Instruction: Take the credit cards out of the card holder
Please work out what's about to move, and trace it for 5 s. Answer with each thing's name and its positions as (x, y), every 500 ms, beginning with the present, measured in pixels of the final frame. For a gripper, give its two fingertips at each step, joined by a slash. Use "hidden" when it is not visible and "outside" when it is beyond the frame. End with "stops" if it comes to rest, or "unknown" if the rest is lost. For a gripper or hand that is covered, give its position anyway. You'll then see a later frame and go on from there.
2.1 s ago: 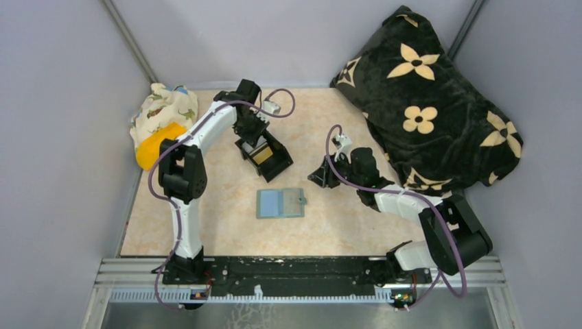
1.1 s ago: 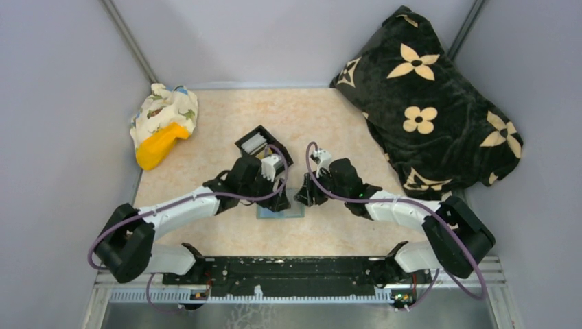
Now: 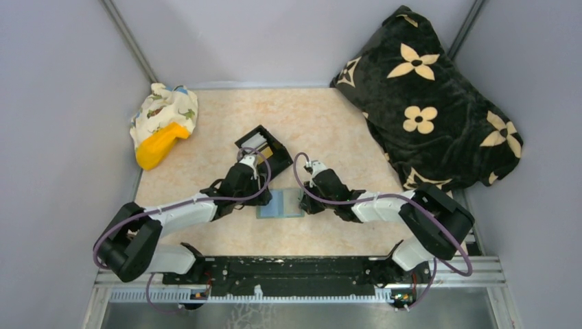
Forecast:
robot's left gripper: (256, 196)/(272, 197) (259, 193)/(272, 194) (259, 193)/(272, 194) (260, 193)/(273, 194) (254, 195)/(267, 197) (251, 192)/(265, 193) (250, 189)/(265, 190) (262, 188)/(278, 188) (270, 209)/(285, 207) (275, 207)/(289, 205) (275, 207)/(288, 204)
robot's right gripper: (299, 206)/(299, 206) (295, 206)/(295, 206) (291, 204)/(291, 204) (285, 202)/(285, 202) (279, 199)/(279, 199) (273, 203)/(273, 203) (263, 209)/(263, 209) (272, 199)/(272, 199) (300, 196)/(300, 196) (301, 201)/(301, 201) (296, 208)/(296, 208)

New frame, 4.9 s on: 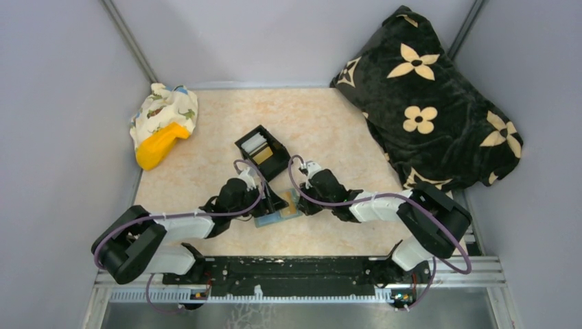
gold credit card: (286, 204) (284, 205) (280, 206) (280, 206) (277, 205) (276, 205) (272, 182) (268, 158) (263, 133) (257, 124) (262, 138)
robot's left gripper: (275, 207)/(288, 204) (277, 208)/(288, 203) (276, 209)/(284, 204) (276, 208)/(277, 207) (272, 205)/(272, 205) (271, 205)/(271, 205) (259, 205)/(259, 205) (255, 190)/(255, 190) (258, 134)/(258, 134) (252, 120)/(252, 120) (260, 137)/(260, 137)
robot's right gripper: (297, 206)/(297, 206) (293, 208)/(293, 208) (289, 212)/(289, 212) (288, 212)/(288, 212) (286, 212)/(286, 212) (286, 211)/(286, 211) (286, 211)/(286, 211) (289, 210)/(289, 210) (294, 198)/(294, 198) (296, 196)/(296, 196) (298, 195)/(298, 195)

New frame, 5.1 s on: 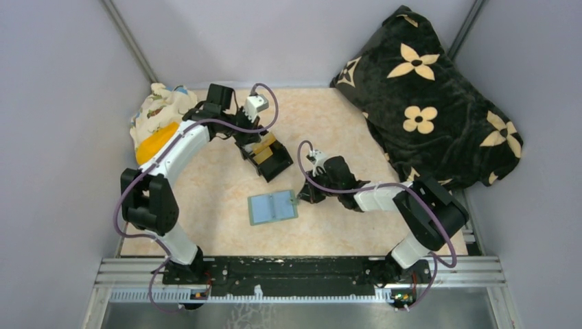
gold credit card: (264, 143) (264, 149) (265, 153) (265, 154) (265, 154) (265, 155) (268, 160) (270, 164) stops
robot's left gripper: (260, 140)/(260, 140) (261, 146)/(261, 146) (262, 151)/(262, 151) (264, 152)/(264, 152) (264, 153)/(264, 153) (263, 152)/(263, 152) (260, 152)/(260, 152) (257, 151)/(258, 153) (259, 140)/(260, 142) (249, 128)/(267, 137) (244, 155)/(262, 155)
robot's right gripper: (298, 196)/(298, 196) (298, 199)/(298, 199) (298, 198)/(298, 198) (298, 200)/(298, 200) (299, 200)/(299, 200) (298, 200)/(298, 200) (298, 200)/(298, 200) (298, 200)/(298, 200) (297, 201)/(297, 201) (299, 193)/(302, 191) (304, 189)/(312, 186)

